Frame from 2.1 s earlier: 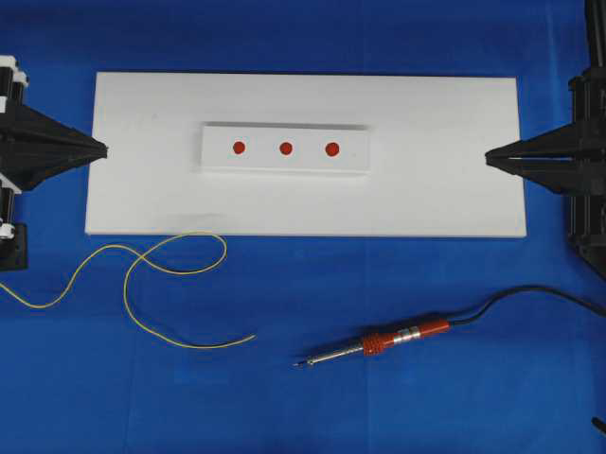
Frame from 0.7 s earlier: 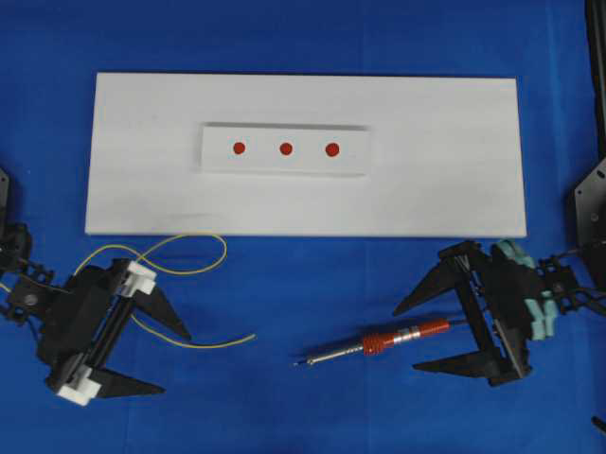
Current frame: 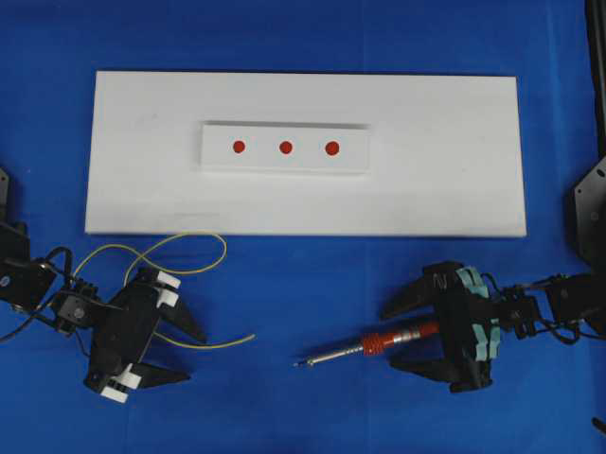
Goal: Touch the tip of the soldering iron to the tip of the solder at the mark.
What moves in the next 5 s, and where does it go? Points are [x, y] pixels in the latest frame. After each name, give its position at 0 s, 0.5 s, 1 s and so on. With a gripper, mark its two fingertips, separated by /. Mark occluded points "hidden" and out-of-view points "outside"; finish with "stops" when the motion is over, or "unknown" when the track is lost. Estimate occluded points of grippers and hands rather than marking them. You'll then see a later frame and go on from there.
red-handled soldering iron: [377, 343] [375, 337] [379, 337] [387, 326] [380, 251] [382, 189] [382, 145] [368, 144] [358, 145] [340, 147] [319, 154]
yellow solder wire: [140, 286] [142, 283] [139, 278] [136, 275] [133, 253] [136, 236] [138, 224] [130, 227] stops
robot's left gripper: [200, 342]/[181, 383] [194, 342]/[192, 348] [190, 338]/[188, 344] [174, 336]/[172, 342] [195, 270]/[194, 276] [218, 170]/[218, 175] [214, 159]/[215, 165] [191, 166]/[192, 171] [196, 168]/[197, 173] stops
robot's right gripper: [398, 370]/[390, 315] [393, 341]/[391, 334] [396, 342]/[395, 334] [406, 332]/[404, 324] [394, 266]/[395, 259] [393, 168]/[396, 161] [395, 155]/[398, 148] [381, 156]/[383, 149] [373, 155]/[375, 148] [353, 159]/[356, 152] [327, 165]/[329, 158]

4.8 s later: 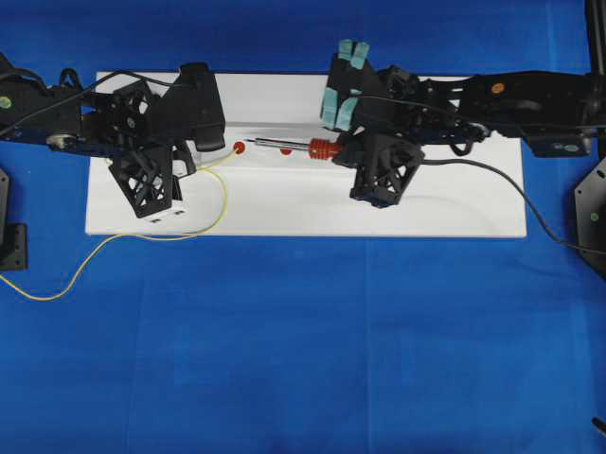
red-handled soldering iron: [323, 149] [316, 157] [314, 155] [315, 155] [315, 154] [315, 154] [315, 154] [315, 154] [322, 153] [339, 150] [374, 147]
yellow solder wire: [130, 227] [130, 227] [130, 227] [130, 227] [130, 227] [130, 227] [130, 227] [128, 226] [124, 224] [120, 223] [118, 222]
robot's left gripper: [196, 167]/[197, 172] [196, 167]/[197, 172] [195, 167]/[197, 172] [199, 167]/[200, 172] [198, 167]/[199, 172] [197, 167]/[198, 172] [198, 168]/[199, 173] [195, 166]/[196, 172] [164, 161]/[165, 166] [155, 161]/[156, 167] [154, 161]/[155, 167]
robot's right gripper: [335, 160]/[338, 154] [328, 168]/[330, 161] [328, 165]/[330, 158] [329, 165]/[331, 158] [329, 164]/[331, 157] [329, 164]/[331, 157] [329, 164]/[331, 158] [328, 164]/[331, 157] [329, 164]/[331, 157] [330, 162]/[332, 155] [391, 157]/[394, 150]

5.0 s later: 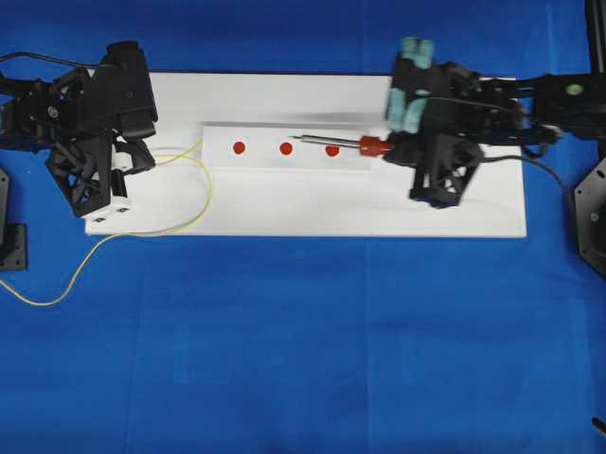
red-handled soldering iron: [374, 147] [383, 144] [385, 144] [384, 146] [381, 150] [374, 154] [365, 158] stops
yellow solder wire: [117, 222] [124, 222] [137, 224] [142, 226] stops
robot's left gripper: [154, 161]/[155, 167] [171, 160]/[172, 166] [238, 166]/[239, 171] [253, 170]/[255, 175] stops
robot's right gripper: [389, 157]/[391, 150] [399, 156]/[401, 149] [399, 156]/[401, 149] [397, 158]/[399, 151] [397, 161]/[399, 153] [379, 164]/[381, 157] stops

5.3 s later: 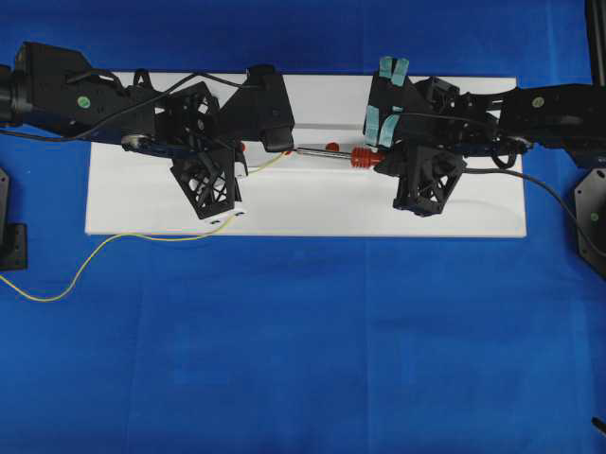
red-handled soldering iron: [365, 158] [365, 158] [365, 158] [365, 158] [381, 156] [421, 157] [423, 157] [423, 156] [422, 158] [420, 163] [417, 162]
yellow solder wire: [142, 226] [142, 226] [140, 225] [136, 223] [136, 223] [136, 223] [143, 224] [154, 224] stops
robot's left gripper: [249, 170]/[250, 175] [249, 170]/[250, 175] [235, 164]/[236, 169] [213, 162]/[215, 167] [214, 161]/[216, 166] [215, 161]/[217, 166] [243, 166]/[244, 172] [288, 174]/[289, 179] [295, 172]/[297, 177] stops
robot's right gripper: [378, 169]/[380, 162] [378, 169]/[380, 162] [378, 169]/[380, 162] [378, 169]/[380, 162] [398, 166]/[400, 159] [437, 169]/[439, 161] [437, 169]/[439, 162] [437, 168]/[439, 161] [438, 169]/[440, 162] [436, 174]/[438, 167] [429, 172]/[431, 165]

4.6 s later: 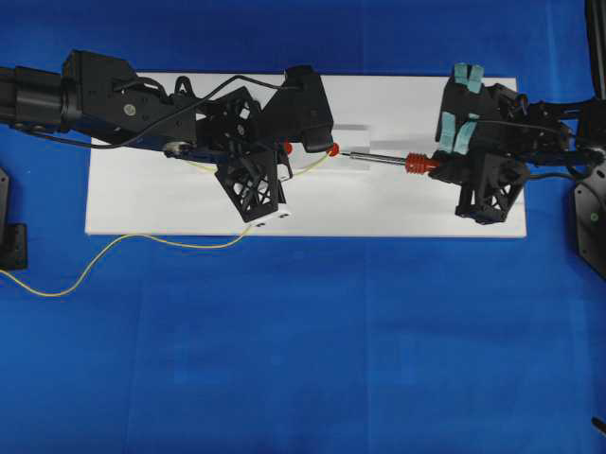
yellow solder wire: [158, 224] [158, 224] [158, 224] [158, 224] [158, 224] [159, 224] [159, 224] [159, 224] [154, 225] [147, 226] [141, 226]
robot's left gripper: [295, 172]/[296, 177] [295, 172]/[296, 177] [295, 172]/[296, 177] [293, 173]/[295, 178] [294, 173]/[296, 178] [295, 173]/[296, 178] [293, 173]/[295, 178] [293, 173]/[294, 178] [293, 171]/[295, 176] [246, 167]/[247, 173] [220, 169]/[222, 175]

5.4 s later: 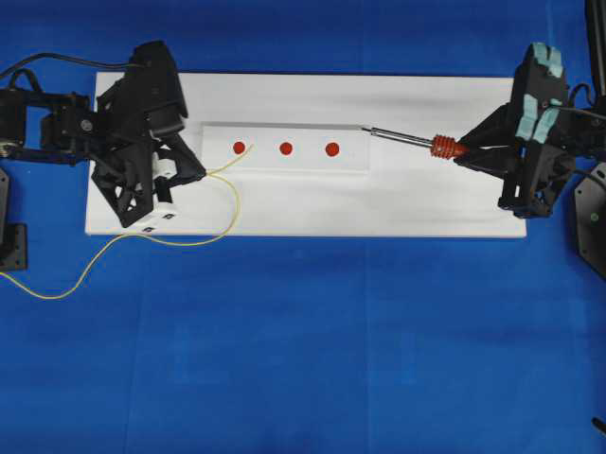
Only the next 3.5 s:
red-handled soldering iron: [447, 148] [438, 181] [407, 291] [381, 336] [378, 348] stops
yellow solder wire: [137, 225] [138, 242] [139, 284] [138, 293] stops
robot's left gripper: [204, 169]/[205, 175] [203, 212]/[204, 218] [184, 340]/[182, 347] [192, 356]/[191, 362] [194, 342]/[189, 364] [185, 320]/[167, 382] [161, 220]/[145, 286] [113, 145]/[108, 210]
robot's right gripper: [460, 160]/[462, 153] [450, 191]/[452, 184] [424, 308]/[423, 300] [397, 341]/[395, 333] [393, 354]/[392, 342] [397, 370]/[387, 312] [425, 234]/[424, 171] [466, 176]/[473, 116]

